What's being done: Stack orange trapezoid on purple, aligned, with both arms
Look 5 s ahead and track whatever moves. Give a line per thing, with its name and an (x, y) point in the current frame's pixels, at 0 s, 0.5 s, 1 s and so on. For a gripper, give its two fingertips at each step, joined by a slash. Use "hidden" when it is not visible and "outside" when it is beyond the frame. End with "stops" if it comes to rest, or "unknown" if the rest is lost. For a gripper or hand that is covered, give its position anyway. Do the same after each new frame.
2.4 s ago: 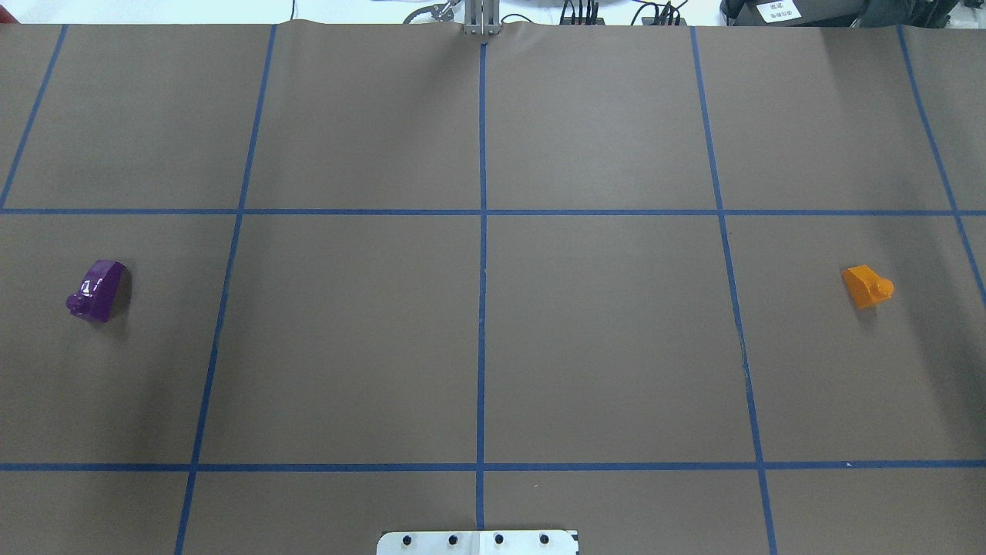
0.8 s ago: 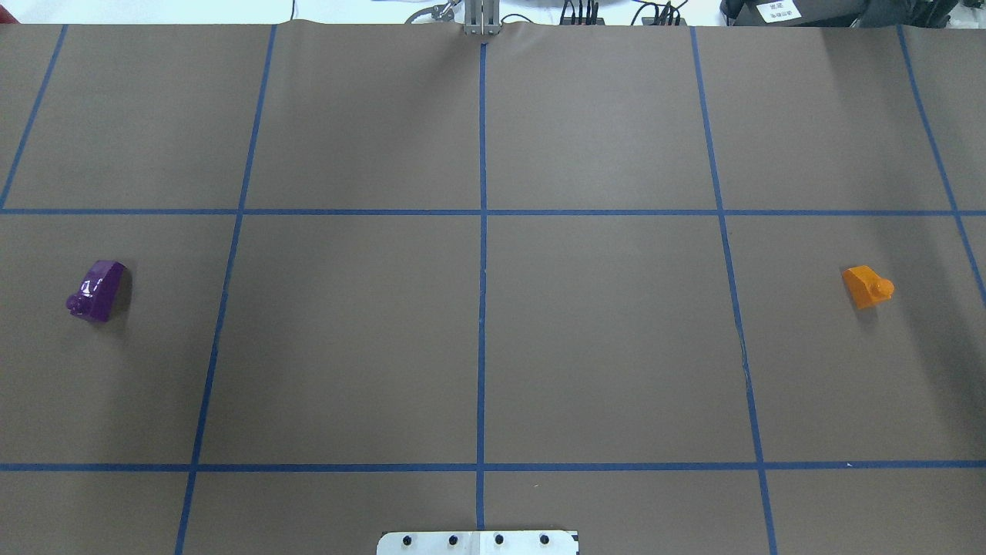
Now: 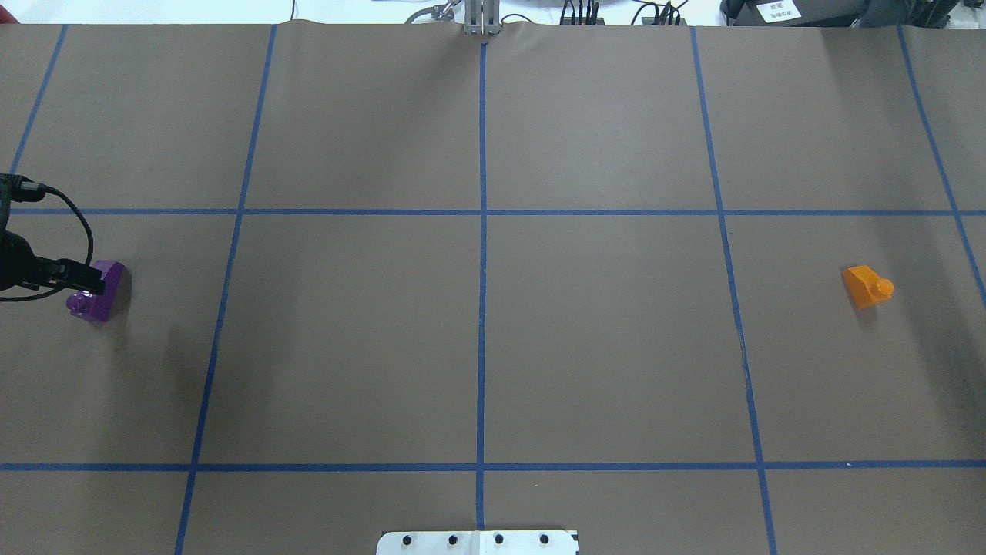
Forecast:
purple trapezoid block: (96, 290) (96, 290) (99, 289) (109, 286) (179, 249) (331, 223) (437, 224) (473, 244) (487, 252) stops
robot's left gripper: (38, 281)/(98, 286) (59, 294)/(117, 300) (63, 297)/(112, 303) (89, 299)/(110, 301) (153, 261)/(173, 266) (321, 226)/(342, 235) (425, 228)/(443, 238) (455, 246)/(472, 257) (470, 252)/(487, 264) (469, 235)/(505, 262) (461, 193)/(511, 224)

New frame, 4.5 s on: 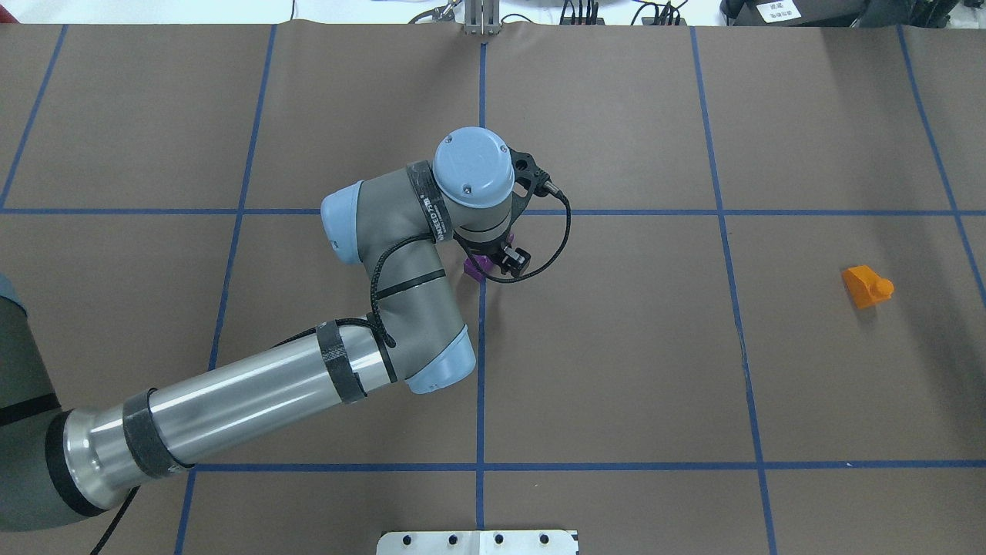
orange trapezoid block: (867, 287) (867, 287) (867, 287) (867, 287) (867, 287) (867, 287) (867, 287) (867, 285) (851, 240) (762, 182) (640, 164)
robot's left gripper: (470, 238)/(503, 263) (463, 195)/(512, 226) (431, 173)/(488, 207) (376, 173)/(435, 209) (369, 175)/(427, 211) (366, 178)/(424, 213) (366, 179)/(424, 215) (366, 180)/(425, 215) (352, 181)/(411, 215) (277, 159)/(333, 195) (127, 127)/(187, 163)
robot's right gripper: outside outside (929, 228)/(981, 230) (882, 266)/(933, 262) (851, 290)/(902, 283) (842, 295)/(893, 288) (841, 294)/(886, 288) (853, 294)/(871, 291) (847, 259)/(866, 258) (753, 177)/(775, 180) (613, 159)/(636, 167)

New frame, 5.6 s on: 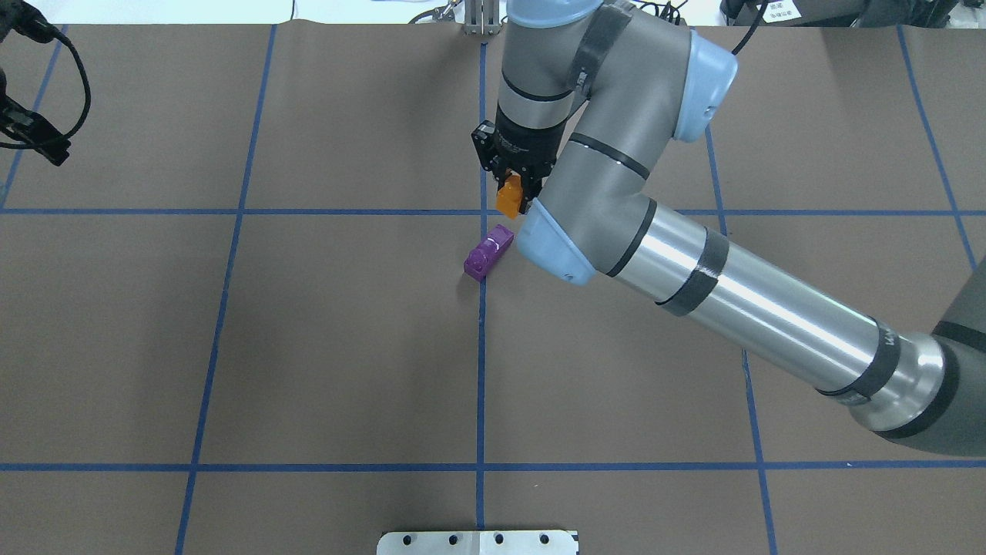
orange trapezoid block: (513, 193) (493, 215) (479, 231) (479, 235) (479, 239) (480, 242) (481, 245) (481, 247) stops
robot's left gripper: outside/(59, 158) outside outside stops
robot's right gripper: (507, 195)/(526, 208) (466, 219)/(482, 233) (469, 233)/(486, 247) (467, 234)/(483, 248) (467, 239)/(483, 253) (471, 243)/(486, 256) (469, 244)/(484, 258) (471, 248)/(486, 261) stops

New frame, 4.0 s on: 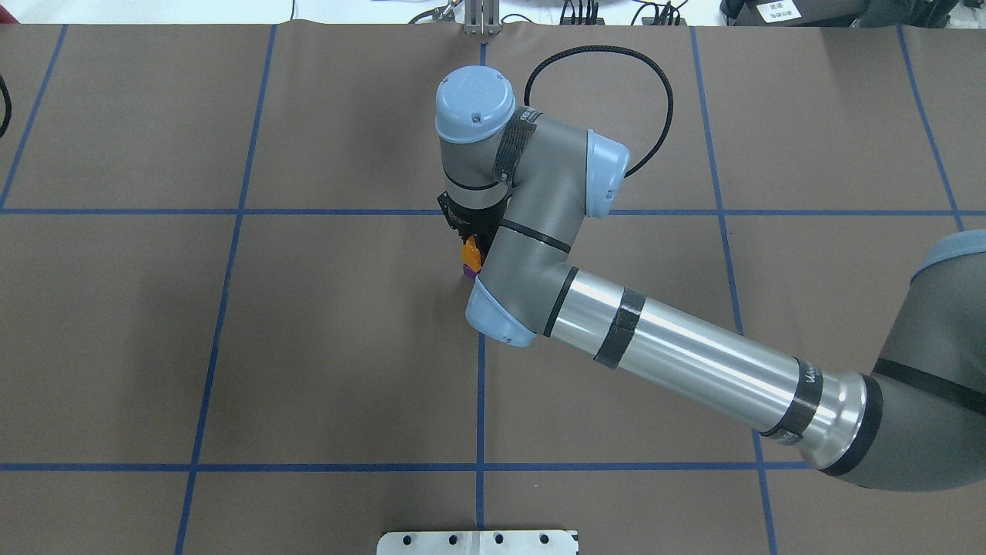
robot's right gripper: (471, 250)/(486, 263) (470, 253)/(484, 267) (468, 254)/(483, 268) (460, 242)/(488, 266) (459, 185)/(506, 226) (610, 142)/(673, 168) (875, 137)/(942, 141) outside outside outside outside

